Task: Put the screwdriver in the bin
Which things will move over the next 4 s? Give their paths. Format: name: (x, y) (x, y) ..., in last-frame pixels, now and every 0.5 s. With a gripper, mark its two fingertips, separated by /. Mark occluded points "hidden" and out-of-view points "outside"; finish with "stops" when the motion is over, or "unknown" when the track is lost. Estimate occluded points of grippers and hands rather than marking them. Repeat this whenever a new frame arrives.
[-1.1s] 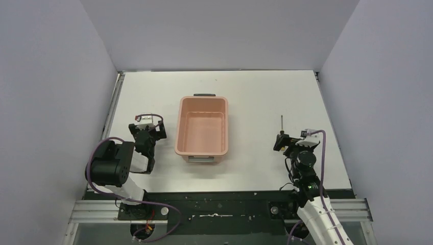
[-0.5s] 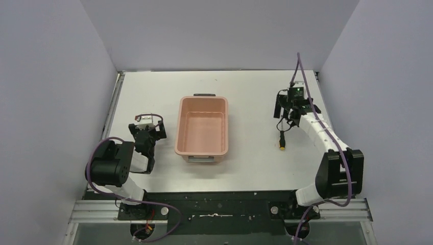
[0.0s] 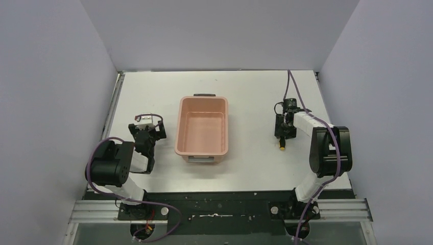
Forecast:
black and yellow screwdriver: (282, 133) (287, 114) (246, 105) (201, 126) (203, 138) stops
right gripper: (278, 136)/(288, 136) (283, 117)/(290, 118) (244, 108)/(250, 108) (199, 131)/(206, 129) (200, 143)/(210, 140) (201, 133)/(223, 129) (235, 118)/(268, 115) (263, 126)/(298, 126) (264, 133)/(298, 133)

